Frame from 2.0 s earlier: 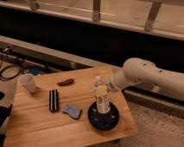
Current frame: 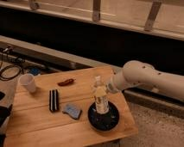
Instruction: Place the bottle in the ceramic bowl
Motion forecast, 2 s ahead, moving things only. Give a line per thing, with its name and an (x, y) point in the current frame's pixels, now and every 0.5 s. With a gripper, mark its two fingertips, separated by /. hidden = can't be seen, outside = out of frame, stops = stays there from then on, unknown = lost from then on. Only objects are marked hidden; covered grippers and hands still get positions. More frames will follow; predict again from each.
clear plastic bottle: (101, 97) (102, 106) (103, 109) (104, 110) (105, 112)
robot's right gripper: (99, 93)/(100, 91) (100, 101)/(101, 100) (98, 106)/(103, 103) (95, 108)/(107, 103) (96, 105)/(109, 99)

